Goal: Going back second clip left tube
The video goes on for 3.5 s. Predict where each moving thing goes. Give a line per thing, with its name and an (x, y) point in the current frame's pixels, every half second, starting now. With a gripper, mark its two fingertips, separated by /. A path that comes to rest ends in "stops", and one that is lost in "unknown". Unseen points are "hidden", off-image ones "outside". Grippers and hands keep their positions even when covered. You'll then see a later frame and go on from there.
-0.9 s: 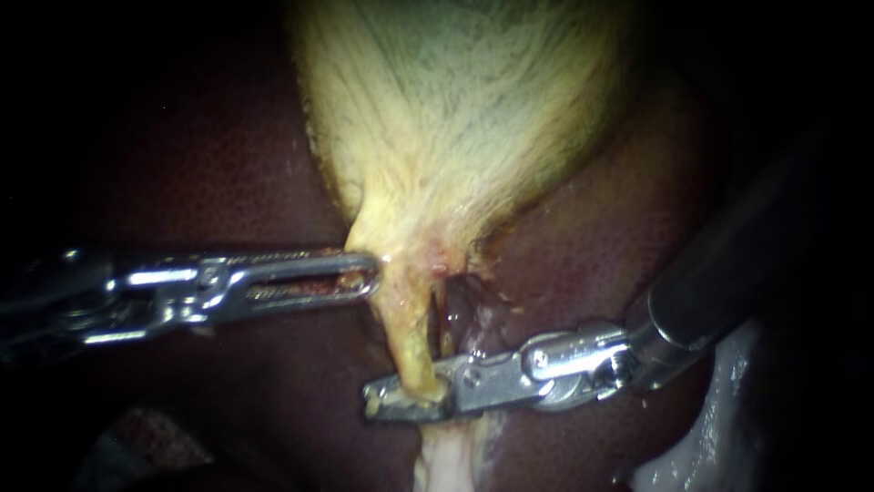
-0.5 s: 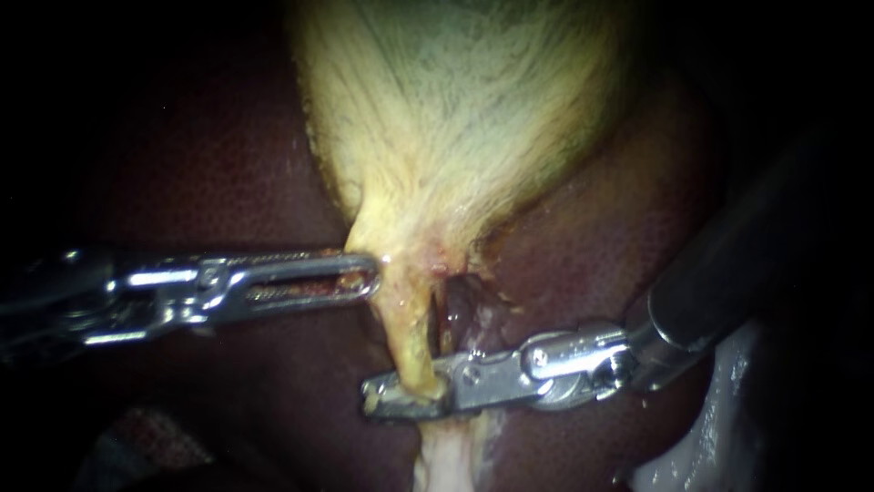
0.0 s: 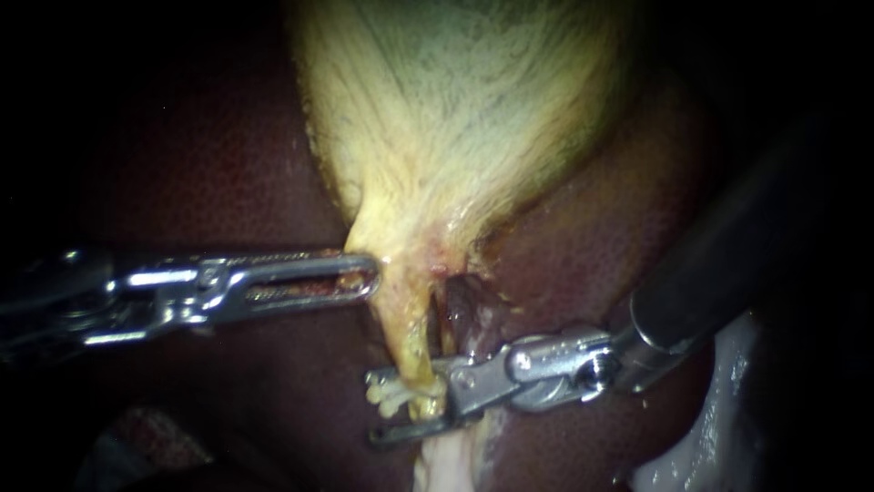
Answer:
white surgical clip: (404, 391) (388, 381) (378, 374) (389, 378) (400, 382) (409, 385) stops
left gripper: (377, 272)/(370, 280) (379, 277)/(372, 286) (380, 281)/(373, 290) (376, 277)/(369, 287) (372, 274)/(365, 283) (372, 270)/(366, 280) (391, 270)/(384, 279) (410, 269)/(403, 279)
right gripper: (367, 377)/(371, 439) (352, 367)/(358, 436) (348, 357)/(354, 432) (387, 345)/(392, 422) (425, 333)/(430, 412) (463, 320)/(467, 400) (498, 298)/(500, 382) (533, 276)/(534, 364)

